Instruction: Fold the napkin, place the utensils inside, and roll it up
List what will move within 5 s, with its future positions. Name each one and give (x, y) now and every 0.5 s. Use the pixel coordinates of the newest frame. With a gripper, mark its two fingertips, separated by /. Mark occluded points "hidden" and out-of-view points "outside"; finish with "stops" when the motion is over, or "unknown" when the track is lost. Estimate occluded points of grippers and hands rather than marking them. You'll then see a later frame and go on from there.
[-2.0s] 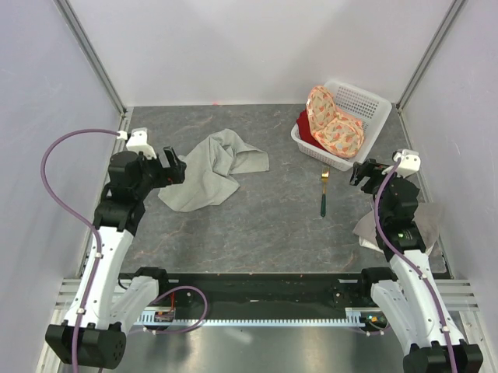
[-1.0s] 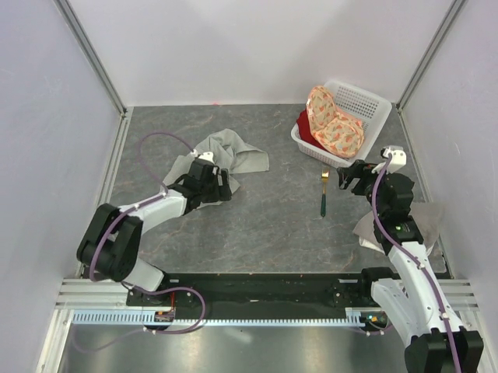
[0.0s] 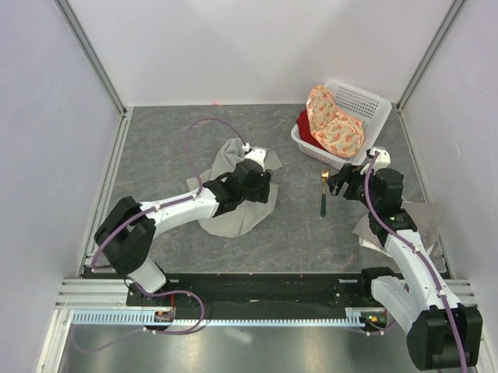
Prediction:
grey cloth napkin: (235, 189) (235, 188) (235, 187) (234, 184) (226, 182) (222, 181) (222, 177) (232, 124) (238, 147) (236, 176) (236, 176)
robot's left gripper: (251, 187)/(268, 191) (237, 190)/(249, 193) (243, 193)/(243, 193) (231, 159)/(231, 159) (202, 142)/(202, 142) (188, 142)/(188, 142) (177, 139)/(177, 139) (146, 62)/(146, 62) (162, 140)/(162, 140) (175, 184)/(175, 184) (176, 185)/(176, 185)
robot's right gripper: (327, 178)/(346, 179) (325, 180)/(344, 180) (323, 181)/(342, 181) (300, 190)/(316, 188) (242, 214)/(257, 207) (205, 238)/(219, 225) (211, 226)/(211, 226) (253, 84)/(253, 84) (267, 169)/(269, 168) (284, 210)/(303, 206) (278, 198)/(292, 197)

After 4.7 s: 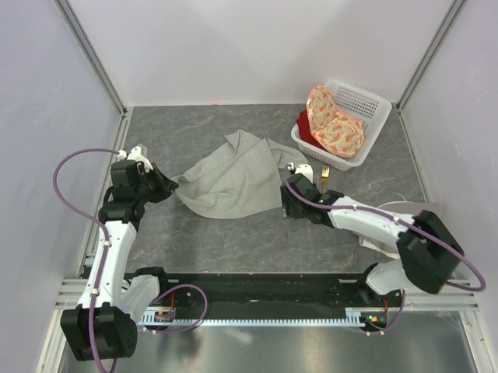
grey cloth napkin: (236, 176) (236, 176) (236, 177) (237, 177) (231, 171) (218, 159) (213, 187) (208, 162) (206, 115) (215, 167) (226, 186)
robot's left gripper: (176, 184)/(176, 184) (176, 185)/(176, 185) (176, 185)/(176, 185) (177, 186)/(177, 186) (176, 182)/(176, 182) (130, 113)/(130, 113) (93, 109)/(93, 109) (147, 90)/(147, 90) (121, 71)/(121, 71) (150, 197)/(165, 189) (148, 176)/(170, 166)
robot's right gripper: (286, 210)/(302, 207) (278, 199)/(290, 198) (279, 199)/(289, 198) (283, 200)/(290, 200) (288, 202)/(288, 202) (316, 129)/(316, 129) (344, 98)/(344, 98) (267, 88)/(267, 88) (279, 59)/(279, 59) (298, 203)/(301, 203) (296, 209)/(311, 209)

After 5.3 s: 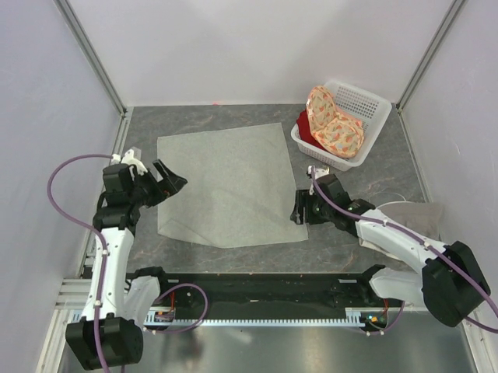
robot's left gripper: (166, 190)/(185, 180) (146, 167)/(168, 156) (141, 170)/(163, 158) (141, 170)/(164, 159) (141, 171)/(164, 159) (142, 171)/(165, 160) (143, 171)/(166, 160) stops
robot's right gripper: (291, 217)/(306, 216) (214, 236)/(224, 227) (189, 239)/(197, 230) (190, 238)/(193, 236) (192, 232)/(192, 232) (224, 207)/(224, 207) (227, 200)/(236, 197) (228, 194)/(234, 191) (228, 193)/(233, 191) (231, 191)/(231, 191) (213, 209)/(213, 209)

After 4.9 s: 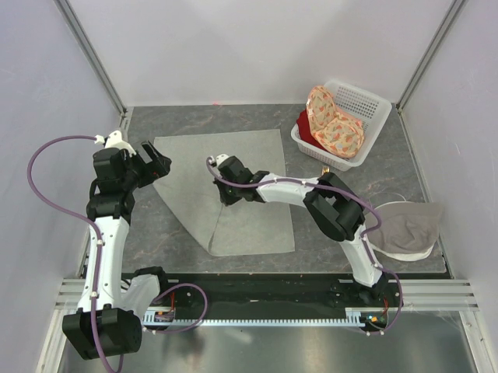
robot's right gripper: (222, 200)/(222, 200) (210, 201)/(210, 201) (212, 203)/(215, 201) (213, 212)/(217, 209) (209, 210)/(214, 207) (211, 208)/(211, 208) (211, 203)/(211, 203) stops

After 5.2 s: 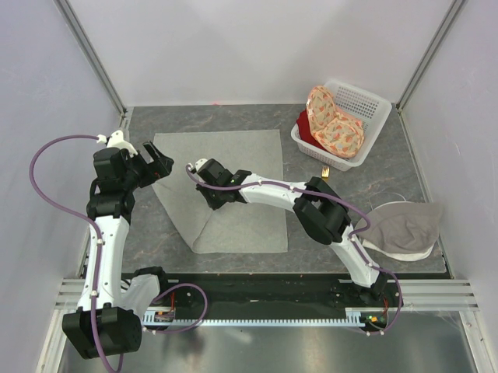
grey cloth napkin: (223, 190) (223, 190) (223, 190) (229, 184) (236, 178) (239, 173) (241, 171) stops
robot's right gripper: (210, 205)/(212, 203) (211, 206)/(212, 206) (210, 201)/(210, 201) (231, 175)/(231, 175) (256, 149)/(256, 149) (271, 142)/(271, 142) (276, 135)/(276, 135) (279, 131)/(279, 131) stops

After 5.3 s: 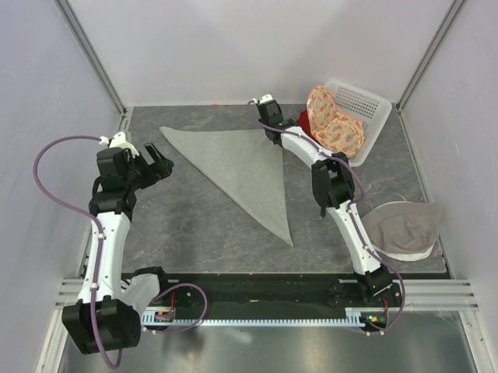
gold fork with green handle: (324, 193) (324, 193) (324, 193) (324, 193) (322, 192) (309, 196) (274, 189) (241, 182) (231, 180) stops
robot's right gripper: (280, 131)/(281, 130) (267, 118)/(281, 111) (289, 165)/(304, 160) (319, 200)/(331, 199) (318, 203)/(325, 203) (318, 206)/(318, 206) (287, 202)/(287, 202) (247, 190)/(247, 190) (240, 190)/(240, 190) (238, 186)/(238, 186) (235, 188)/(243, 183)

